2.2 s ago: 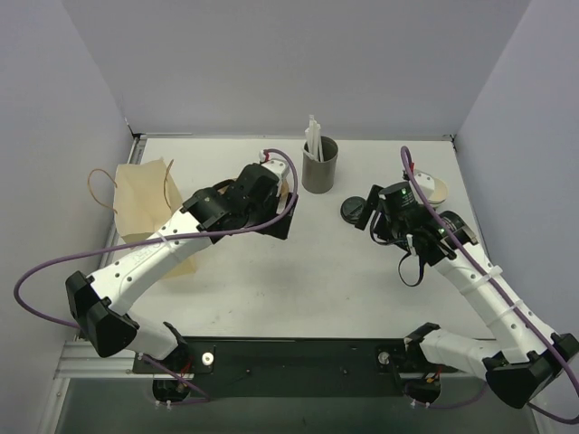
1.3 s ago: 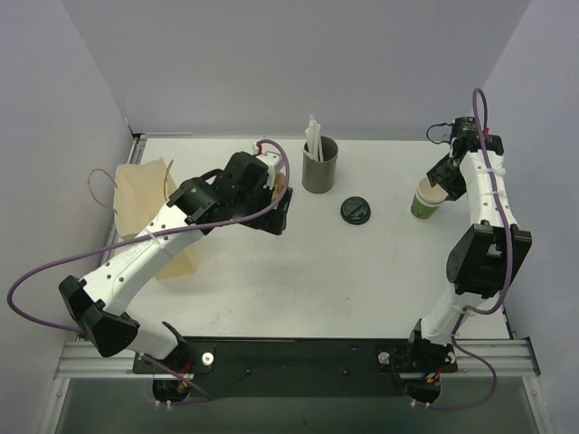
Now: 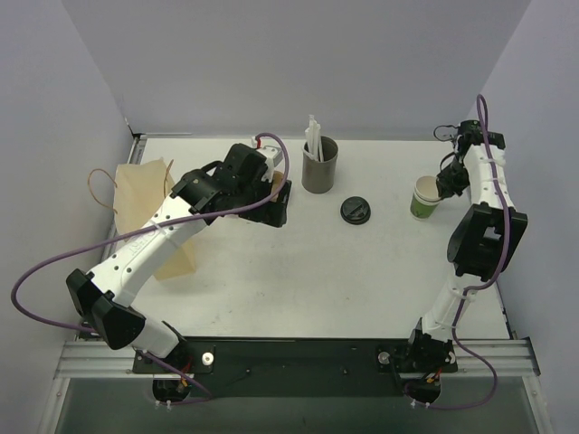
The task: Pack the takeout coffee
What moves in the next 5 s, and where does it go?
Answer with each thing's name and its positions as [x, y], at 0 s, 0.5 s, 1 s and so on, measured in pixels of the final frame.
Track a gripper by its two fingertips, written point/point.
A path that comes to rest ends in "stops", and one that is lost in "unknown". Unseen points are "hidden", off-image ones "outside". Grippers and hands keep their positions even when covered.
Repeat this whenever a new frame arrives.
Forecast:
green paper cup: [427, 196] [427, 187] [401, 203] [374, 219] [348, 236] [332, 243] stops
robot's left gripper: [255, 212]/[284, 220] [253, 210]/[283, 219] [250, 208]/[279, 216] [243, 205]/[273, 211] [244, 210]/[273, 214] [238, 210]/[266, 213] [236, 210]/[262, 210] [248, 206]/[272, 207] [251, 199]/[275, 199] [250, 205]/[274, 207] [248, 207]/[272, 210]
robot's right gripper: [442, 198]/[444, 199] [443, 189]/[444, 191] [457, 168]/[458, 170] [412, 179]/[413, 181] [365, 235]/[367, 236] [350, 241]/[352, 242] [345, 246]/[347, 247] [343, 241]/[355, 244] [355, 196]/[375, 204] [348, 199]/[372, 203] [339, 207]/[365, 206]

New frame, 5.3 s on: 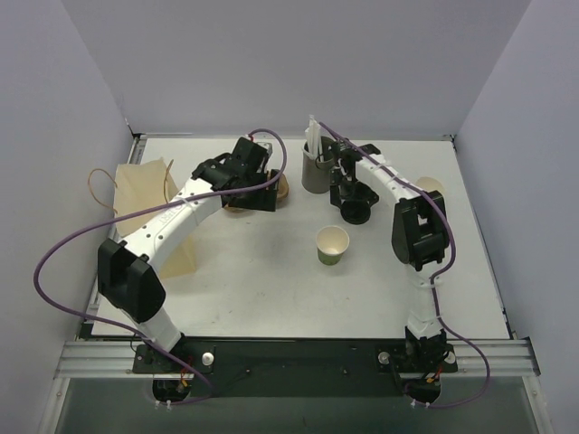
black cup lid: [356, 211] [356, 211] [356, 211] [356, 211] [356, 211] [356, 211] [356, 209] [353, 212] [343, 222] [338, 231] [333, 239]
robot's right gripper: [342, 207]/[369, 206] [341, 210]/[368, 207] [342, 209]/[369, 207] [344, 208]/[371, 207] [345, 208]/[369, 208] [346, 202]/[369, 202] [347, 200]/[370, 200] [348, 194]/[373, 196] [333, 214]/[359, 213] [323, 232]/[349, 228] [320, 240]/[346, 234]

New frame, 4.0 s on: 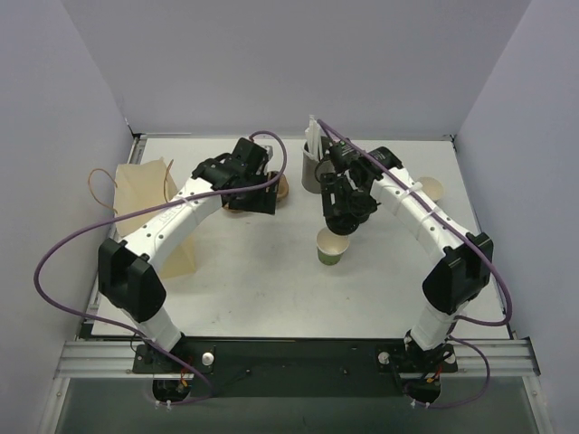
black cup lid: [342, 222] [337, 231] [333, 240] stops
robot's left gripper: [250, 209]/[273, 212] [247, 214]/[270, 216] [247, 215]/[270, 216] [247, 216]/[271, 218] [248, 218]/[271, 220] [247, 218]/[271, 219] [248, 219]/[271, 220] [247, 218]/[271, 220] [249, 215]/[273, 216] [252, 215]/[275, 216] [275, 219]/[289, 221]
robot's right gripper: [331, 217]/[358, 215] [323, 232]/[349, 228] [320, 240]/[346, 234] [319, 241]/[345, 235] [319, 242]/[345, 236] [319, 245]/[344, 238] [319, 245]/[344, 238] [318, 245]/[345, 238] [317, 240]/[346, 235] [318, 235]/[350, 233] [338, 218]/[359, 221]

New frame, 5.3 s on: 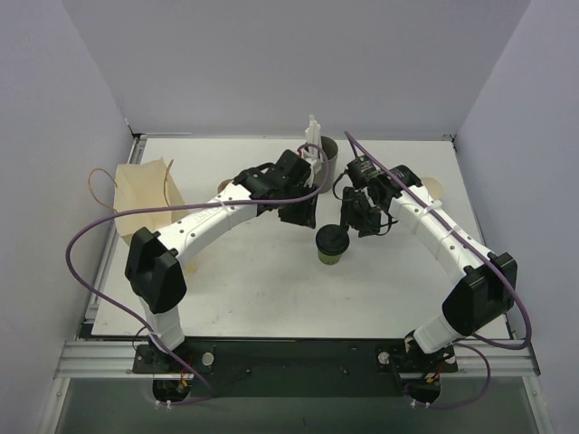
robot's left gripper: [304, 224]/[314, 226] [311, 228]/[318, 229] [313, 231]/[319, 232] [315, 232]/[321, 233] [320, 234]/[324, 235] [321, 234]/[321, 234] [319, 232]/[319, 232] [318, 224]/[324, 226] [315, 214]/[325, 217] [311, 231]/[319, 231] [316, 231]/[321, 231]
robot's right gripper: [344, 233]/[358, 235] [343, 233]/[351, 234] [343, 237]/[349, 238] [343, 238]/[348, 238] [343, 238]/[348, 239] [342, 238]/[347, 239] [339, 238]/[343, 240] [333, 244]/[343, 247] [338, 225]/[348, 228] [338, 231]/[348, 231] [338, 231]/[345, 232]

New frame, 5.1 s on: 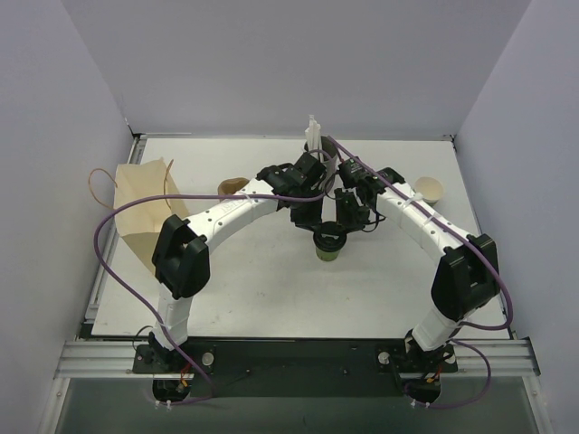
robot's left gripper: [316, 231]/[321, 231] [316, 231]/[320, 231] [315, 229]/[322, 229] [313, 229]/[320, 229] [299, 229]/[304, 228] [308, 235]/[313, 233] [306, 233]/[310, 232] [302, 232]/[306, 230] [304, 232]/[307, 231] stops

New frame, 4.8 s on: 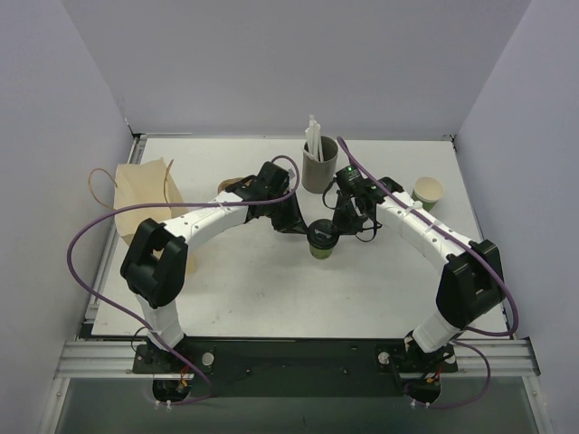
robot's left gripper: [307, 233]/[308, 233] [308, 235]/[309, 235] [307, 236]/[311, 234] [311, 235]/[313, 235] [312, 236]/[312, 235] [307, 231]/[312, 231] [305, 234]/[310, 233] [306, 242]/[309, 241] [307, 243]/[309, 242] [306, 243]/[306, 242] [307, 247]/[307, 247]

